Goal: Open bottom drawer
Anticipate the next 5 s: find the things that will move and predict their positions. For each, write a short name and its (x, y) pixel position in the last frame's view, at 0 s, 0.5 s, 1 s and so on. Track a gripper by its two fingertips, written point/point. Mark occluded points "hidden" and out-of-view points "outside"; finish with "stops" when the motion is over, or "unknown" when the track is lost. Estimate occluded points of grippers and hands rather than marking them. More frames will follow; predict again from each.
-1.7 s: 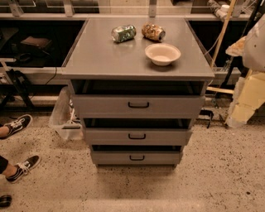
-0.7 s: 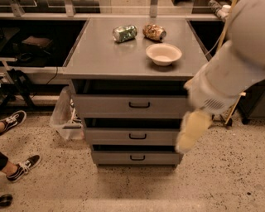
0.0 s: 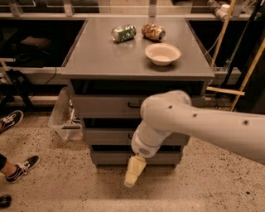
robot gripper with yellow fingers: (128, 185)/(140, 135) (125, 187)/(138, 137) (122, 188)/(135, 140) (121, 187)/(136, 142) (125, 181)/(141, 143) (130, 176)/(146, 144) (132, 175)/(149, 146) (135, 175)/(151, 147) (142, 175)/(154, 145) (149, 175)/(160, 145) (157, 179)/(173, 152)

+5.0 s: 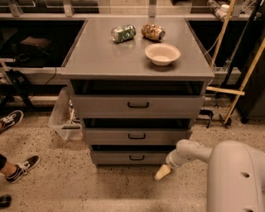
robot gripper with yellow fingers: (157, 179)/(173, 152) (159, 177)/(175, 151) (159, 173)/(175, 149) (157, 168)/(174, 146) (157, 167)/(173, 145) (156, 167)/(172, 145) (155, 170)/(170, 147) (155, 173)/(169, 150) (155, 172)/(168, 150) (157, 168)/(167, 152) (160, 164)/(166, 153)

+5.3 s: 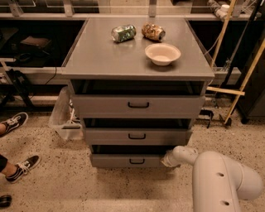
grey drawer with black handle: (137, 150) (137, 150) (137, 151) (137, 151) (137, 152) (137, 153) (137, 155) (137, 156) (137, 157) (137, 159) (137, 160)
robot gripper with yellow fingers: (161, 161)/(165, 154) (161, 161)/(164, 154) (161, 161)/(164, 155) (161, 162)/(164, 155) (161, 162)/(165, 155) (161, 165)/(165, 157) (162, 167)/(165, 159) (162, 169)/(166, 161) (163, 171)/(166, 163) (163, 173)/(166, 165) (164, 175)/(167, 167)

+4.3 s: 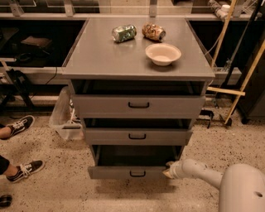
grey drawer with black handle: (137, 158) (137, 159) (137, 161) (137, 162) (137, 164) (137, 166) (137, 168) (138, 169) (137, 169) (137, 170) (137, 172)
robot gripper with yellow fingers: (163, 172)/(166, 164) (163, 174)/(167, 166) (164, 176)/(167, 168) (164, 178)/(167, 170) (164, 181)/(167, 173) (165, 185)/(167, 178) (166, 188)/(168, 181) (166, 189)/(168, 181) (165, 189)/(167, 182) (166, 192)/(168, 184) (167, 195)/(169, 187)

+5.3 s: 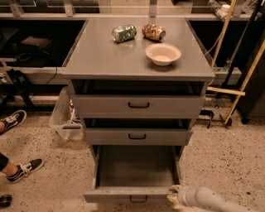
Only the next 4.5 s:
robot gripper with yellow fingers: (167, 196)/(169, 189) (168, 197)/(171, 189) (169, 197)/(172, 189) (169, 197)/(173, 189) (169, 200)/(175, 188) (168, 205)/(178, 186) (166, 210)/(185, 182) (167, 206)/(189, 177) (172, 190)/(199, 163) (175, 179)/(206, 152)

